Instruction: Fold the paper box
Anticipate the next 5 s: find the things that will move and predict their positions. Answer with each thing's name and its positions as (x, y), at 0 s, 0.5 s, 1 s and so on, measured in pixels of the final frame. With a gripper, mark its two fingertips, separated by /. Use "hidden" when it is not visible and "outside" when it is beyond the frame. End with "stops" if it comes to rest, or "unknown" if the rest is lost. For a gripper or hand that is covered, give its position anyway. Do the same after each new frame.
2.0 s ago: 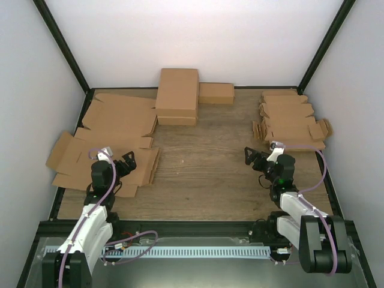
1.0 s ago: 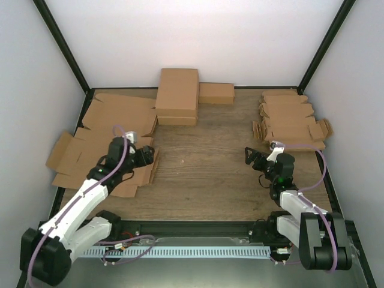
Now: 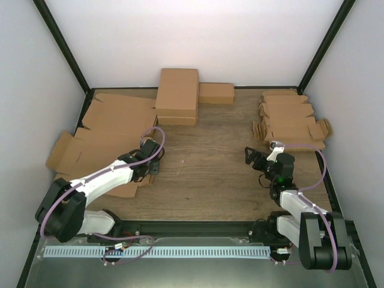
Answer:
large cardboard box blank: (107, 145) (106, 144) (103, 136) (132, 116) (186, 134) (197, 158) (197, 158) (197, 158) (197, 157) (196, 154) (192, 151)
robot's left gripper: (144, 163)/(155, 164) (147, 163)/(149, 163) (132, 139)/(133, 139) (131, 106)/(132, 106) (186, 147)/(204, 160) (146, 141)/(170, 145) (145, 175)/(165, 170) (153, 191)/(168, 181) (157, 193)/(169, 183) (158, 186)/(161, 183) (143, 176)/(144, 176)
robot's right gripper: (246, 148)/(262, 153) (246, 147)/(262, 153) (246, 147)/(262, 152) (246, 147)/(261, 152) (246, 147)/(262, 153) (248, 145)/(264, 150) (252, 136)/(268, 146) (247, 144)/(255, 150) (249, 145)/(249, 145) (250, 145)/(250, 145) (246, 149)/(246, 149)

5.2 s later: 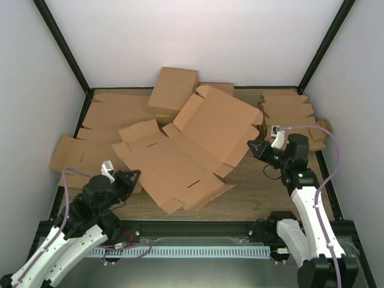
large cardboard box blank: (189, 149) (193, 161) (197, 172) (200, 179) (202, 180) (205, 181) (206, 181) stops
robot's left gripper: (139, 172)/(139, 172) (140, 150)/(140, 150) (165, 153)/(165, 153) (158, 157)/(158, 157) (167, 152)/(171, 153) (176, 158)/(184, 160) (180, 158)/(184, 159) (182, 160)/(185, 160) (183, 160)/(186, 161) (171, 155)/(185, 158) (175, 166)/(193, 171)
robot's right gripper: (249, 143)/(249, 143) (260, 139)/(265, 141) (251, 154)/(262, 161) (233, 156)/(244, 160) (200, 169)/(211, 170) (200, 167)/(210, 168) (198, 156)/(204, 158) (189, 142)/(193, 145) (188, 147)/(192, 149) (190, 148)/(190, 148) (192, 147)/(192, 147)

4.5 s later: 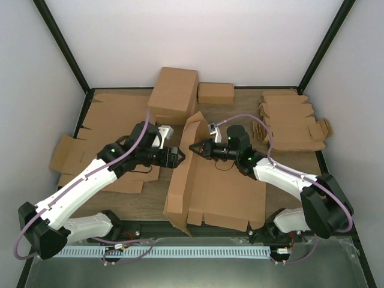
large cardboard box blank: (208, 181) (208, 182) (204, 179) (194, 179) (191, 183) (196, 189) (196, 190) (198, 191) stops
robot's left gripper: (169, 154)/(185, 157) (176, 166)/(193, 171) (178, 164)/(190, 169) (158, 152)/(171, 158) (167, 161)/(178, 168) (172, 164)/(182, 172) (170, 166)/(181, 174) (174, 167)/(185, 176) (176, 169)/(190, 180) (179, 165)/(196, 178) (179, 154)/(196, 162)
robot's right gripper: (190, 148)/(190, 148) (192, 147)/(192, 147) (195, 147)/(203, 150) (212, 169)/(222, 171) (209, 170)/(217, 171) (219, 157)/(221, 158) (212, 155)/(218, 157) (207, 155)/(212, 157) (202, 160)/(207, 161) stops

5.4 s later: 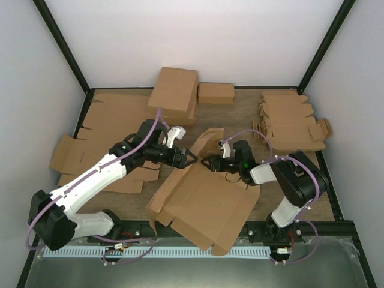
robot's left gripper: (184, 155)/(197, 159) (185, 158)/(193, 159) (185, 159)/(192, 161) (185, 161)/(192, 163) (185, 162)/(192, 164) stops
robot's right gripper: (202, 161)/(207, 161) (202, 161)/(207, 161) (202, 163)/(206, 163) (200, 162)/(205, 162) (204, 162)/(209, 163) (214, 148)/(220, 148) (220, 135)/(227, 136) (219, 134)/(226, 134) (212, 144)/(217, 143) (208, 151)/(213, 150) (216, 145)/(223, 145)

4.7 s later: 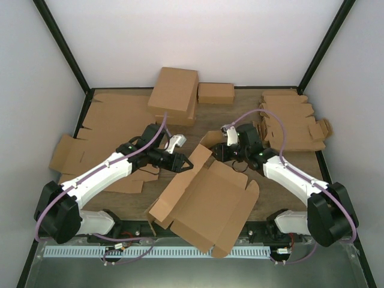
large cardboard box blank: (200, 194) (200, 194) (201, 194) (201, 194) (202, 193) (202, 193) (204, 197) (204, 202) (205, 203) stops
robot's right gripper: (209, 150)/(214, 149) (220, 143)/(232, 141) (215, 141)/(227, 136) (213, 138)/(223, 133) (213, 137)/(215, 136) (210, 137)/(211, 137) (214, 139)/(214, 139) (214, 148)/(217, 148) (217, 153)/(221, 152) (218, 153)/(219, 153) (214, 155)/(215, 155)

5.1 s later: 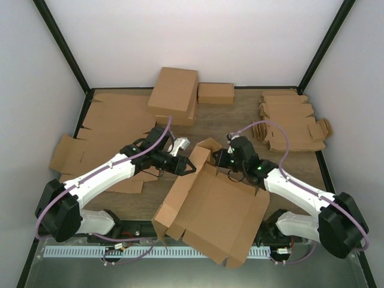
large cardboard box blank: (209, 202) (210, 202) (213, 203) (214, 200) (214, 198) (214, 198) (214, 197) (214, 195) (215, 197) (216, 202) (215, 202)
robot's left gripper: (188, 168)/(195, 170) (188, 167)/(196, 169) (190, 169)/(198, 172) (192, 170)/(199, 173) (193, 167)/(201, 169) (192, 166)/(200, 169) (191, 166)/(202, 171) (192, 161)/(206, 168) (198, 163)/(210, 172) (198, 164)/(210, 173) (194, 164)/(207, 173)
robot's right gripper: (213, 154)/(213, 154) (212, 155)/(212, 156) (211, 160)/(211, 160) (204, 176)/(206, 177) (209, 170)/(218, 169) (230, 167)/(233, 169) (229, 165)/(230, 166) (227, 165)/(227, 166) (227, 163)/(227, 164) (227, 155)/(228, 157) (231, 145)/(235, 150)

